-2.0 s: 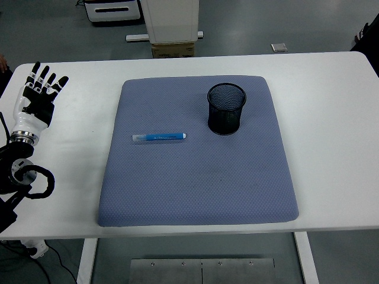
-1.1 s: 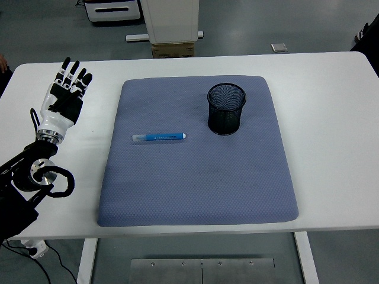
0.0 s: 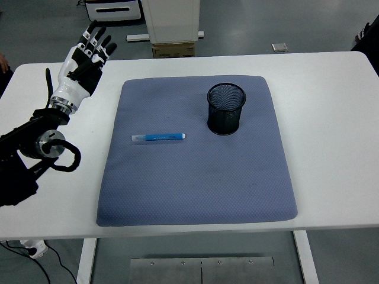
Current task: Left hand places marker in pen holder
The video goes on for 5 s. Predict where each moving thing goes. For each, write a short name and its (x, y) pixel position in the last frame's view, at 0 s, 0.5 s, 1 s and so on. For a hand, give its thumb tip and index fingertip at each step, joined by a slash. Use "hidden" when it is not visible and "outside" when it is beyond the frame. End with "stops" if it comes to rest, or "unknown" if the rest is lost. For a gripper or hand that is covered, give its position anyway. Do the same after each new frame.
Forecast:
black and white five-fingered robot hand: (115, 45)/(95, 21) (149, 101)/(144, 55) (147, 135)/(158, 85) (138, 142)/(159, 93) (139, 144)/(162, 96) (144, 150)/(167, 104) (146, 154)/(173, 113) (148, 159)/(176, 122) (154, 154)/(173, 134) (154, 145)/(169, 135) (158, 143)/(170, 137)

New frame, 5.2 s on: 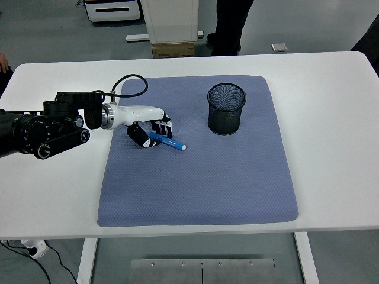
blue marker: (163, 139) (165, 139) (165, 136) (165, 136) (166, 137) (165, 138) (163, 134) (166, 118) (177, 98) (195, 82) (229, 79)
black and white five-fingered robot hand: (159, 142)/(170, 137) (162, 141)/(173, 137) (164, 138)/(175, 133) (165, 139)/(176, 133) (165, 140)/(175, 136) (164, 141)/(174, 138) (163, 138)/(172, 135) (166, 122)/(175, 118) (178, 101)/(187, 97) (196, 86)/(205, 80) (230, 83)/(235, 79)

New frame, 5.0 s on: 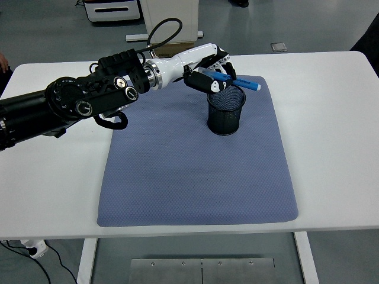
blue marker: (229, 79) (231, 84) (227, 80) (228, 76) (228, 72) (232, 66) (237, 66) (240, 62) (241, 58) (235, 55) (235, 56)
black and white five-fingered robot hand: (230, 83)/(235, 79) (233, 86)/(236, 83) (229, 83)/(233, 79) (229, 78)/(233, 75) (230, 73)/(234, 70) (231, 67)/(235, 63) (236, 66)/(240, 62) (238, 63)/(242, 59) (237, 59)/(241, 55) (231, 56)/(235, 52) (231, 57)/(235, 52)

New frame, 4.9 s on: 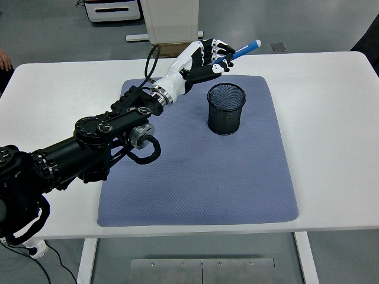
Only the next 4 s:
blue marker: (235, 56) (236, 57) (239, 53) (246, 50) (240, 74) (229, 108) (227, 104) stops
black and white five-fingered robot hand: (231, 56)/(235, 52) (232, 57)/(235, 53) (234, 54)/(238, 49) (241, 51)/(245, 46) (243, 59)/(240, 36) (248, 59)/(231, 8) (229, 48)/(207, 5) (178, 56)/(150, 17) (144, 58)/(115, 30)

